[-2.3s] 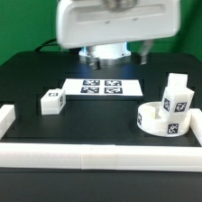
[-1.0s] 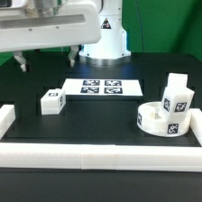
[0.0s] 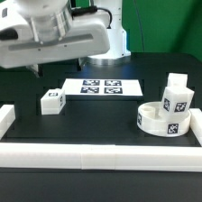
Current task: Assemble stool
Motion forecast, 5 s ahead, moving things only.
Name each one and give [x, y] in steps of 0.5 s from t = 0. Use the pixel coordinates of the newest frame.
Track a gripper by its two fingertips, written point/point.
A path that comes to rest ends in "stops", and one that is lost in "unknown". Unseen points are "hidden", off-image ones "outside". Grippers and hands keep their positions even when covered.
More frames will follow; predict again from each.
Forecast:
white stool leg: [54, 101] [54, 101] [54, 101] [54, 101] [54, 101] [56, 101] [58, 101] [64, 83] [68, 72] [73, 71] [83, 69]
gripper: [42, 75]/[74, 70] [33, 84]/[66, 80] [33, 88]/[64, 86] [33, 95]/[64, 92] [36, 105]/[67, 102] [42, 104]/[63, 103] [45, 104]/[61, 103] [49, 97]/[65, 96] [56, 68]/[74, 66] [59, 69]/[77, 68] [71, 62]/[89, 61]

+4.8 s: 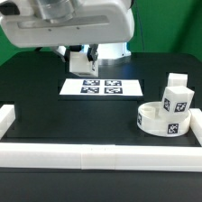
white stool leg: [84, 64] [81, 75] [92, 73] [99, 71] [102, 70] [103, 71] [114, 74] [139, 74] [143, 76] [146, 81] [148, 83]
gripper: [70, 61]/[88, 60] [68, 64]/[87, 64] [89, 60]/[108, 59] [85, 58]/[105, 58] [95, 48]/[115, 48] [90, 52]/[109, 52] [107, 54]/[126, 52] [129, 55]/[148, 53] [137, 56]/[155, 53] [138, 64]/[155, 62] [139, 65]/[156, 63]

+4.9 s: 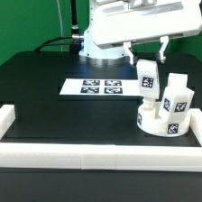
white stool leg: [148, 83] [146, 85] [147, 86] [147, 88] [146, 90] [145, 92] stops
gripper: [139, 65]/[156, 63] [137, 67]/[155, 65] [136, 68]/[153, 66] [137, 70]/[155, 68] [137, 73]/[155, 72] [131, 75]/[162, 72] [128, 71]/[162, 67] [128, 59]/[164, 55] [130, 61]/[164, 57] [132, 61]/[167, 56] [133, 64]/[166, 58]

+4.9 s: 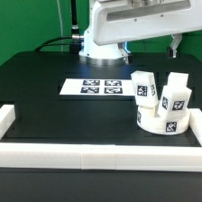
white stool leg: [145, 92] [145, 92] [145, 92] [145, 92] [145, 92] [144, 92] [145, 92] [147, 92] [150, 92] [153, 92] [159, 92]
round white stool seat: [163, 118] [163, 118] [163, 118] [163, 118] [163, 118] [163, 118] [163, 118] [164, 120] [164, 121] [164, 122] [164, 123]
white stool leg: [174, 103] [174, 103] [174, 103] [174, 103] [174, 103] [174, 103] [173, 103] [170, 105] [165, 106] [159, 106] [150, 105]
white stool leg: [176, 91] [176, 91] [176, 91] [176, 91] [176, 91] [176, 91] [177, 92] [181, 94] [184, 96] [186, 99] [186, 103]
gripper: [133, 63]/[167, 58] [133, 66]/[165, 58] [136, 70]/[158, 60] [137, 77]/[154, 67] [136, 86]/[153, 76] [141, 84]/[150, 79] [140, 84]/[151, 79] [140, 84]/[155, 80] [142, 84]/[159, 81] [142, 83]/[160, 81] [150, 82]/[168, 82]

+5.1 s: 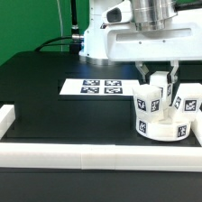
white stool leg: [160, 92] [164, 92] stops
round white stool seat: [163, 123] [159, 124] stops
white stool leg: [148, 104] [141, 103] stops
white stool leg: [186, 104] [181, 106] stops
gripper: [151, 82]/[168, 82] [156, 81]/[170, 83] [151, 81]/[176, 84] [151, 69]/[181, 71] [149, 72]/[182, 71] [147, 74]/[182, 68] [150, 76]/[178, 68] [154, 77]/[172, 68] [157, 78]/[164, 69] [163, 80]/[153, 72] [166, 85]/[148, 76]

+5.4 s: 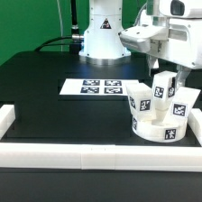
white stool leg: [164, 92] [164, 92] [164, 92] [166, 93] [171, 94] [185, 98] [187, 97] [189, 96] [187, 96] stops
round white stool seat: [159, 124] [158, 123] [157, 123] [154, 122] [153, 123] [163, 125] [165, 125] [167, 125] [165, 120] [164, 118] [163, 116]
white stool leg: [142, 103] [140, 102] [138, 101] [134, 99] [133, 97] [144, 97] [145, 97] [147, 96] [151, 92] [155, 90] [158, 88]
white stool leg: [181, 108] [179, 107] [176, 107] [168, 108] [162, 109] [167, 111] [167, 110] [168, 110] [158, 104] [155, 102] [152, 99]
gripper: [176, 86]/[156, 78] [171, 86]/[161, 81] [170, 86]/[161, 81] [169, 86]/[167, 81] [169, 87]/[167, 82] [187, 92]/[184, 86] [192, 90]/[189, 83] [191, 91]/[189, 84] [186, 90]/[193, 83] [183, 90]/[195, 84] [180, 89]/[195, 86]

